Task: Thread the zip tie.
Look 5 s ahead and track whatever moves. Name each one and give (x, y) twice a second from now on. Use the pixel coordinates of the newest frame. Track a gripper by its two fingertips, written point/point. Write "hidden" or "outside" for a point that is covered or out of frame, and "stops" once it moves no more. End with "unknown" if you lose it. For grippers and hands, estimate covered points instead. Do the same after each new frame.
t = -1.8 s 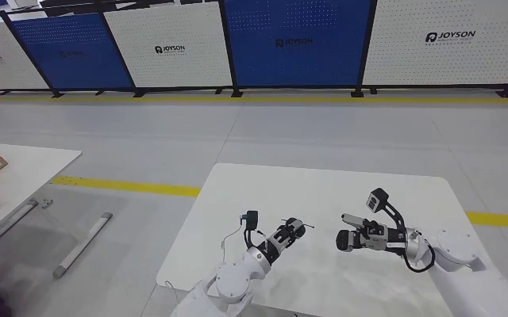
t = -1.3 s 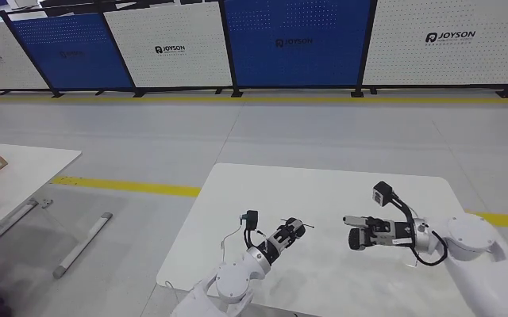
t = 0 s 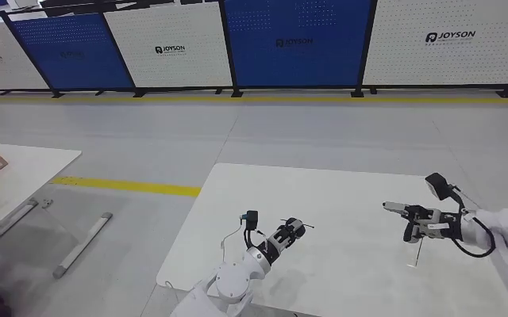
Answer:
robot's right gripper: (384, 204)/(403, 233) (387, 202)/(403, 235) (388, 195)/(401, 232) (393, 197)/(411, 232) (399, 205)/(428, 237) (391, 208)/(422, 239) (398, 219)/(439, 245) (396, 226)/(440, 249) (394, 226)/(439, 245) (397, 233)/(440, 251) (404, 239)/(431, 251)

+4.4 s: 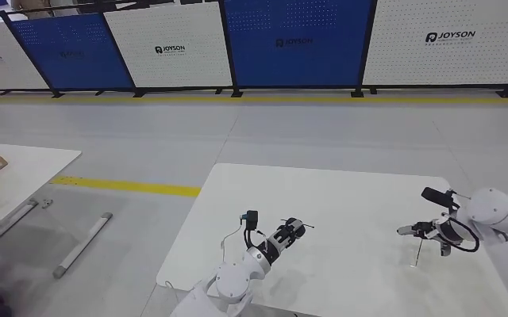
robot's right gripper: (397, 231)/(441, 249) (404, 238)/(431, 250) (408, 241)/(432, 253) (405, 241)/(429, 250) (406, 243)/(425, 250) (406, 244)/(424, 252) (414, 247)/(415, 248) (415, 247)/(416, 247) (405, 243)/(426, 251) (406, 245)/(424, 252) (414, 248)/(415, 249)

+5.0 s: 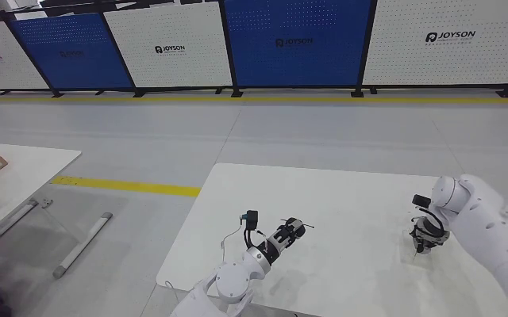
black zip tie: (298, 223) (298, 223) (298, 223) (298, 223) (298, 223) (298, 223) (298, 223) (298, 223) (298, 223) (301, 224) (313, 230)
black zip tie: (418, 246) (418, 246) (419, 245) (418, 239) (416, 231) (414, 224) (414, 217) (410, 221) (405, 229) (401, 236) (399, 233)
robot's left gripper: (301, 220)/(301, 220) (301, 220)/(301, 220) (301, 220)/(301, 220) (301, 220)/(301, 220) (301, 220)/(301, 220) (301, 220)/(301, 220) (301, 220)/(301, 220) (301, 220)/(301, 220) (301, 220)/(301, 220) (301, 220)/(301, 220) (318, 227)/(318, 227)
robot's right gripper: (414, 248)/(415, 249) (415, 243)/(415, 244) (416, 243)/(417, 243) (417, 242)/(418, 242) (413, 224)/(414, 225) (412, 225)/(413, 226) (409, 217)/(409, 217) (408, 217)/(409, 217) (396, 233)/(396, 233) (395, 234)/(395, 235) (397, 228)/(397, 229)

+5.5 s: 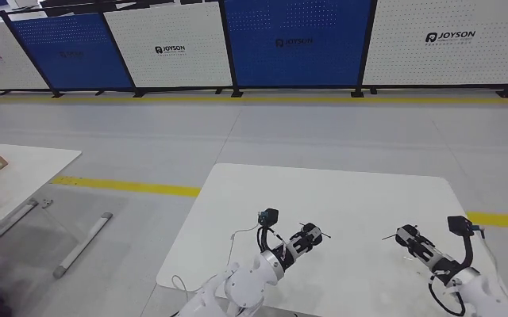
black zip tie: (399, 233) (399, 233) (390, 228) (381, 223) (375, 217) (375, 217) (371, 225) (367, 232) (360, 239) stops
robot's right gripper: (396, 229)/(397, 229) (396, 229)/(397, 229) (386, 220)/(387, 220) (383, 220)/(384, 220) (373, 213)/(373, 213) (373, 213)/(373, 213) (375, 225)/(375, 225) (359, 238)/(359, 238) (358, 234)/(359, 234) stops

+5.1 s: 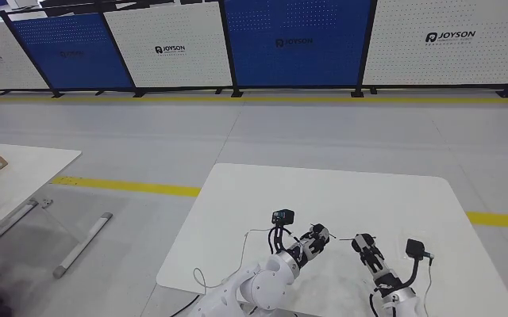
black zip tie: (357, 239) (357, 237) (356, 236) (354, 237) (352, 237) (352, 236) (351, 236) (350, 236) (344, 234) (343, 235) (348, 235)
robot's right gripper: (356, 234)/(356, 234) (355, 233)/(355, 233) (355, 232)/(355, 232) (355, 232)/(355, 232) (350, 233)/(351, 233) (352, 231)/(352, 231) (350, 231)/(351, 231) (349, 231)/(349, 232) (342, 229)/(343, 230) (342, 230)/(342, 231) (347, 230)/(347, 230)

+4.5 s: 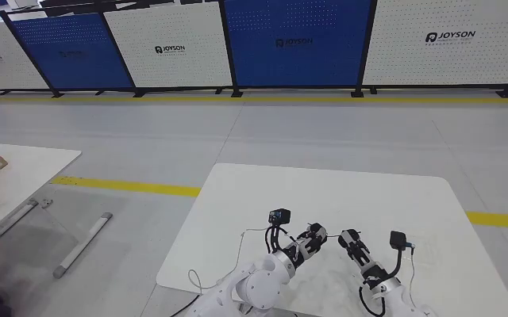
robot's left gripper: (326, 228)/(326, 228) (326, 229)/(327, 229) (325, 226)/(326, 226) (325, 228)/(330, 228) (328, 231)/(330, 231) (330, 231)/(330, 231) (332, 232)/(332, 232) (331, 232)/(332, 232) (320, 231)/(340, 231) (325, 229)/(332, 229) (328, 229)/(329, 229)

